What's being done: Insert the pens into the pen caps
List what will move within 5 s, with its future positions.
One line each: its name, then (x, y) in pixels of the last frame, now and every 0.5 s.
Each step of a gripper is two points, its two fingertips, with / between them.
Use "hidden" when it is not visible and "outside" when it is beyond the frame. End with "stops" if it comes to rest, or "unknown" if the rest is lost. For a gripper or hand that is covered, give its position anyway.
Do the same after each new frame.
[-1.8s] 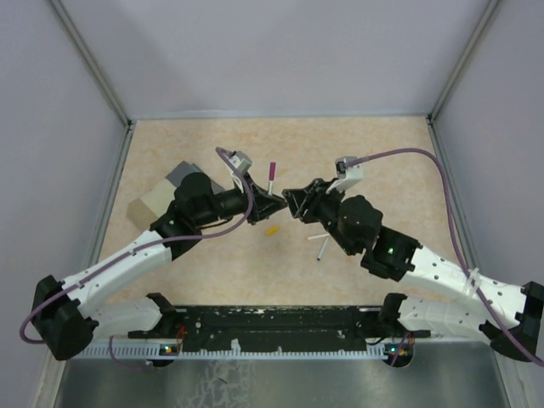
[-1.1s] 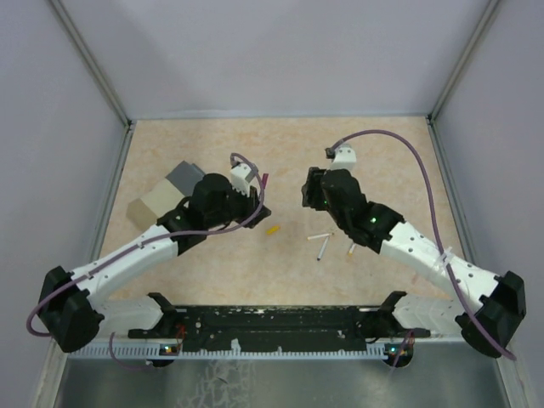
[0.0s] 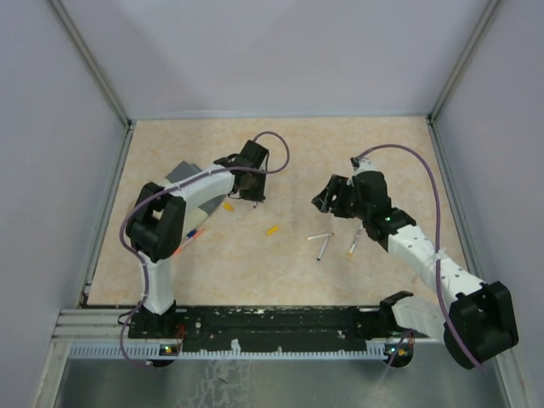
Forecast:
white pen with magenta cap: (261, 184) (257, 191) (254, 198) stops
white pen with yellow tip: (355, 240) (355, 240) (355, 240) (355, 240) (355, 240) (355, 240) (355, 240) (355, 240) (349, 230) (342, 221) (333, 206)
robot's left gripper: (259, 200)/(261, 200) (249, 204)/(252, 204) (248, 205)/(252, 206) (242, 194)/(248, 194) (224, 210)/(231, 212) (224, 213)/(230, 215) (228, 210)/(233, 211) (229, 210)/(234, 212) (238, 208)/(242, 210) (284, 169)/(286, 170) (299, 187)/(302, 188)
robot's right gripper: (313, 200)/(329, 203) (311, 203)/(326, 206) (310, 205)/(325, 207) (311, 208)/(326, 210) (322, 214)/(338, 218) (340, 217)/(358, 225) (345, 226)/(360, 232) (350, 228)/(362, 232) (356, 229)/(358, 230) (347, 209)/(349, 210) (336, 196)/(337, 197)

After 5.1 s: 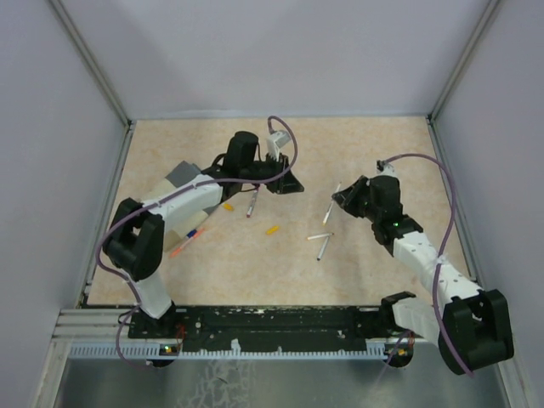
white pen with yellow tip: (332, 204) (326, 192) (317, 189) (303, 183) (275, 161) (247, 140) (234, 133) stops
robot's left gripper: (301, 187)/(304, 189) (309, 188)/(312, 191) (309, 195)/(314, 198) (311, 197)/(312, 198) (302, 188)/(303, 189) (250, 142)/(252, 143) (236, 140)/(237, 141) stops
robot's right gripper: (335, 195)/(336, 196) (330, 182)/(331, 183) (321, 179)/(321, 180) (313, 180)/(314, 180) (312, 182)/(324, 187) (293, 185)/(308, 182) (279, 192)/(294, 187) (283, 201)/(296, 207) (270, 216)/(284, 224) (266, 222)/(281, 229) (268, 225)/(277, 229)

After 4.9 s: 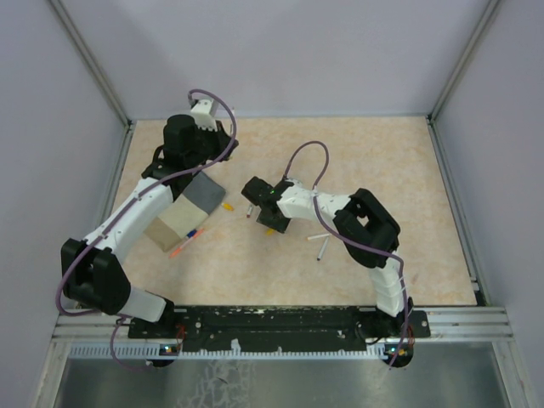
white pen with yellow tip: (231, 133) (230, 134) (230, 134) (230, 135) (230, 135) (230, 135) (231, 136) (233, 138) (236, 141) (238, 143) (241, 145)
yellow pen cap: (270, 229) (270, 231) (280, 237) (286, 240) (287, 240) (291, 240) (291, 239) (291, 238) stops
robot's left gripper: (234, 141)/(236, 141) (234, 142)/(235, 142) (233, 142)/(235, 143) (233, 143)/(234, 143) (233, 143)/(235, 143) (233, 143)/(234, 143) (234, 144)/(235, 144) (236, 146)/(238, 146) (250, 156)/(250, 156) (266, 189)/(267, 189) (282, 208)/(283, 208)
robot's right gripper: (267, 225)/(278, 229) (271, 227)/(275, 228) (276, 230)/(279, 230) (284, 237)/(293, 235) (286, 239)/(294, 237) (289, 240)/(294, 239) (290, 239)/(293, 238) (288, 229)/(290, 228) (293, 228)/(296, 227) (296, 225)/(298, 224) (290, 212)/(293, 210)

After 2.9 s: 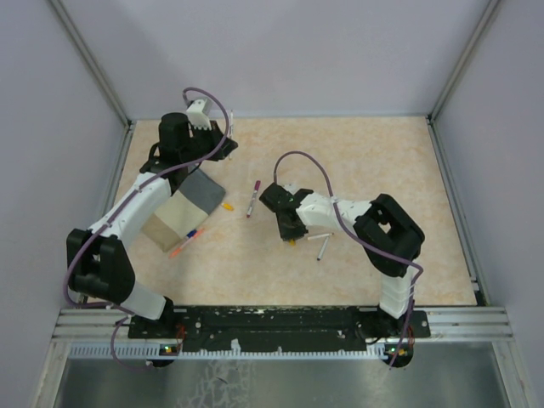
white pen with yellow tip: (230, 135) (233, 138) (235, 140) (238, 142) (240, 145) (243, 147) (245, 150) (247, 152) (250, 155) (252, 157) (255, 160)
yellow pen cap: (291, 240) (291, 239) (291, 237) (291, 236) (291, 235) (291, 234) (291, 233) (291, 231) stops
robot's left gripper: (234, 143)/(235, 143) (234, 144)/(236, 144) (245, 154)/(246, 154) (264, 178)/(265, 178) (280, 203)/(281, 203) (291, 215)/(292, 215) (295, 218)/(295, 219) stops
robot's right gripper: (290, 239)/(293, 239) (289, 232)/(291, 231) (292, 229)/(295, 228) (296, 227)/(298, 226) (291, 216)/(294, 214) (285, 204)/(287, 202) (283, 199)/(285, 198) (282, 199)/(285, 198) (280, 202)/(282, 201) stops

